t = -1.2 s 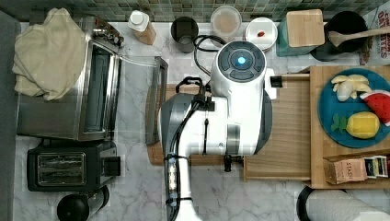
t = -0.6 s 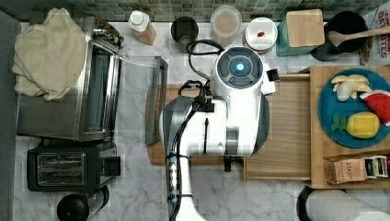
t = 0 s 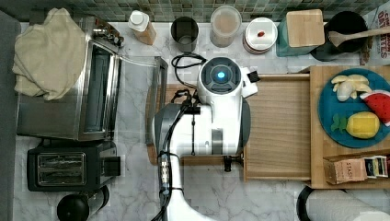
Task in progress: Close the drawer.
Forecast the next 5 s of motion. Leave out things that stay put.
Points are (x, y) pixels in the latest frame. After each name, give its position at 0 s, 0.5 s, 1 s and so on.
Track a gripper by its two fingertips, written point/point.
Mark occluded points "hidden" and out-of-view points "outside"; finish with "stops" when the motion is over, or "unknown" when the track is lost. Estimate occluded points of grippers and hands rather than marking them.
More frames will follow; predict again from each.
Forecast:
wooden drawer with black handle: (275, 126) (275, 126) (275, 126) (275, 126) (277, 126) (285, 126) (304, 126) (334, 126) (339, 126) stops
gripper: (219, 107)/(214, 105) (198, 107)/(193, 106) (192, 111)/(187, 111) (204, 121)/(199, 121) (220, 121)/(215, 121) (231, 123)/(226, 123) (250, 122)/(244, 122) (289, 124)/(284, 124) (292, 122)/(287, 123) stops

